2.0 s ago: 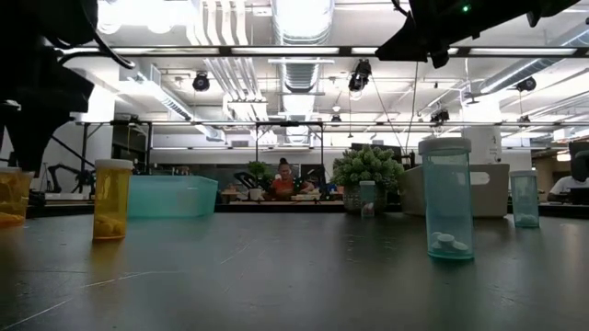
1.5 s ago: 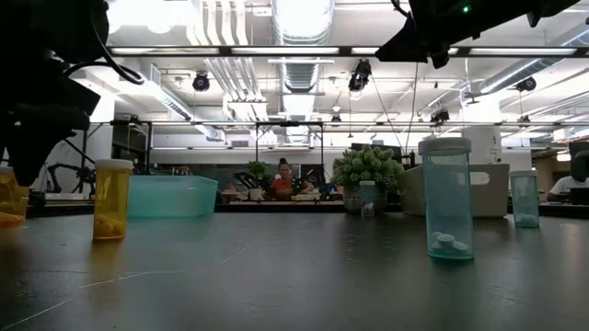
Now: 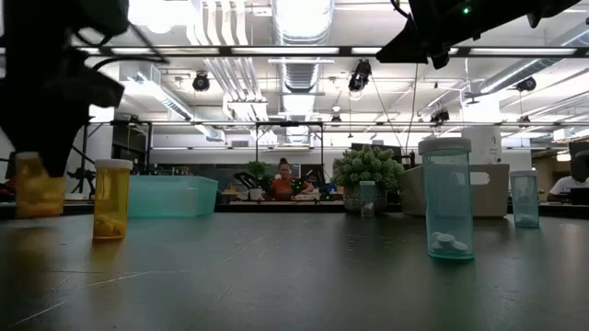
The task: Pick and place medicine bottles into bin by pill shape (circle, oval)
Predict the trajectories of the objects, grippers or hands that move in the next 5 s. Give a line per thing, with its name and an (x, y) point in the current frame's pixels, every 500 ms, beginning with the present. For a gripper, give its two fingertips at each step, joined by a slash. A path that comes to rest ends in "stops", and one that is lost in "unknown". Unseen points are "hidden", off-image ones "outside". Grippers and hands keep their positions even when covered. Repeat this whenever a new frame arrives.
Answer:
wide amber pill bottle: (41, 185) (87, 183) (133, 181) (179, 179) (181, 181) (178, 181) (175, 186) (174, 193) (174, 200) stops
left gripper: (28, 172)/(56, 177) (76, 170)/(99, 174) (124, 168)/(143, 172) (172, 166)/(186, 170) (175, 167)/(189, 171) (171, 167)/(185, 171) (168, 172)/(181, 176) (164, 180)/(179, 183) (163, 179)/(180, 181) (195, 123)/(209, 118) (225, 85)/(232, 68)

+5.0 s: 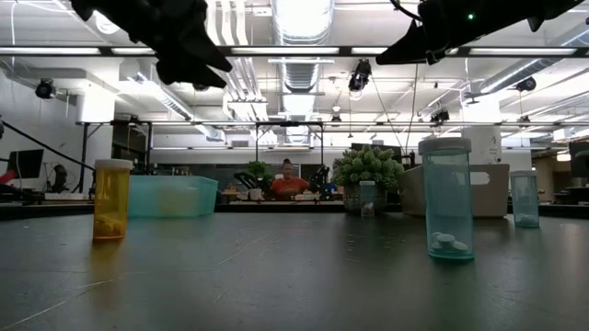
left gripper: (225, 85)/(232, 68) (235, 95)/(242, 78) (243, 104)/(250, 88) (249, 106)/(257, 90) (253, 94)/(255, 75) (248, 75)/(242, 51) (242, 57)/(229, 27) (243, 37)/(226, 11) (248, 16)/(230, 0) stops
right gripper: (375, 59)/(378, 63) (375, 59)/(378, 63) (375, 59)/(378, 63) (375, 59)/(378, 63) (387, 51)/(395, 54) (415, 33)/(438, 32) (443, 15)/(480, 9) outside outside (447, 97)/(507, 76) (410, 166)/(469, 149)

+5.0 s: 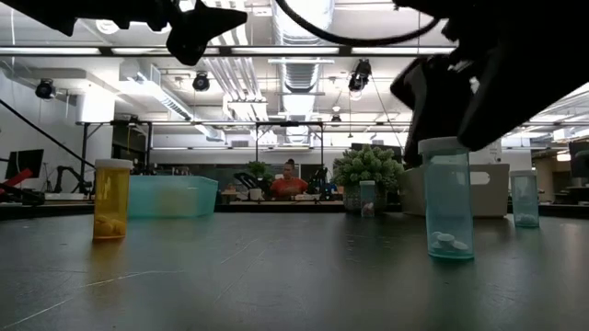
teal bottle with white pills: (447, 199) (450, 198) (437, 169) (414, 122) (410, 108) (434, 142) (452, 173) (462, 188) (464, 191) hidden hidden
left gripper: (248, 16)/(230, 0) (248, 16)/(230, 0) (248, 12)/(233, 0) (250, 7)/(239, 0) (251, 13)/(244, 8) (252, 36)/(248, 29) (252, 50)/(251, 41) (252, 50)/(251, 41) (255, 47)/(253, 38) (271, 33)/(262, 21) (287, 19)/(272, 3)
right gripper: (410, 166)/(469, 149) (417, 175)/(466, 160) (412, 153)/(447, 144) (398, 111)/(418, 110) (399, 100)/(410, 104) (422, 136)/(436, 138) (440, 166)/(454, 168) (454, 181)/(466, 183) (449, 174)/(468, 175) (432, 132)/(444, 138) (414, 90)/(419, 100)

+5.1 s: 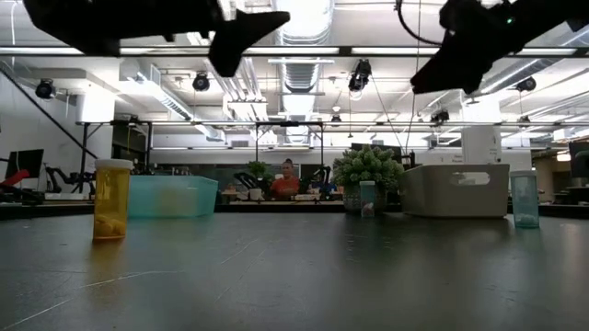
teal bottle with pink pills: (367, 200) (367, 200) (367, 200) (367, 200) (367, 200) (367, 200) (367, 200) (368, 200) (363, 173) (333, 111) (236, 79)
left gripper: (290, 17)/(273, 0) (324, 67)/(322, 54) (358, 118)/(370, 109) (371, 147)/(388, 139) (369, 161)/(387, 153) (367, 175)/(385, 167) (367, 184)/(384, 178) (368, 187)/(381, 183) (364, 161)/(375, 158) (334, 102)/(346, 99) (237, 71)/(248, 66)
right gripper: (410, 82)/(414, 93) (416, 67)/(418, 78) (422, 52)/(421, 62) (423, 50)/(422, 59) (421, 56)/(422, 65) (419, 63)/(422, 70) (418, 68)/(422, 75) (418, 74)/(423, 80) (418, 74)/(423, 80) (418, 65)/(422, 72) (417, 62)/(421, 71)

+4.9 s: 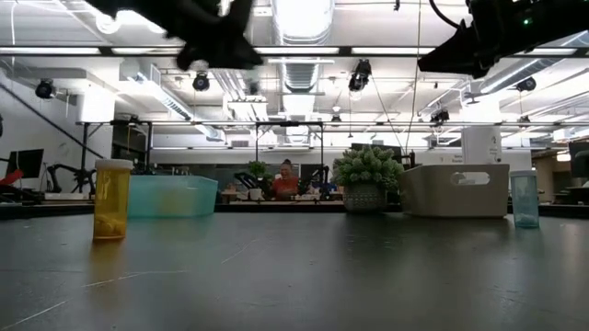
teal bottle with pink pills: (251, 75) (177, 95) (172, 125) (182, 163) (187, 178) (187, 179) stops
left gripper: (252, 67)/(263, 63) (178, 86)/(189, 82) (174, 117)/(186, 113) (184, 153)/(196, 150) (189, 167)/(201, 164) (189, 168)/(201, 165) (189, 169)/(201, 166) (189, 169)/(201, 166) (188, 168)/(202, 166) (185, 167)/(202, 165) (183, 166)/(203, 163)
right gripper: (417, 62)/(421, 71) (417, 62)/(421, 71) (416, 56)/(420, 65) (414, 46)/(419, 55) stops

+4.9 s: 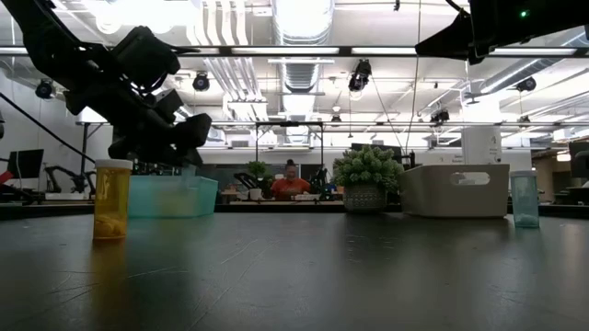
teal bottle with pink pills: (188, 179) (190, 197) stops
left gripper: (181, 167)/(202, 165) (189, 160)/(204, 157) (206, 108)/(217, 99) (219, 86)/(226, 74) (224, 88)/(231, 76) (227, 93)/(234, 82) (230, 97)/(236, 88) (234, 91)/(240, 81) stops
right gripper: (414, 46)/(419, 55) (414, 46)/(419, 55) (414, 46)/(419, 55) (414, 45)/(419, 54) (416, 48)/(421, 53) (419, 55)/(424, 53) (421, 62)/(428, 54) (457, 81)/(466, 76) (517, 97)/(525, 99) (545, 129)/(559, 131) (517, 166)/(542, 166)

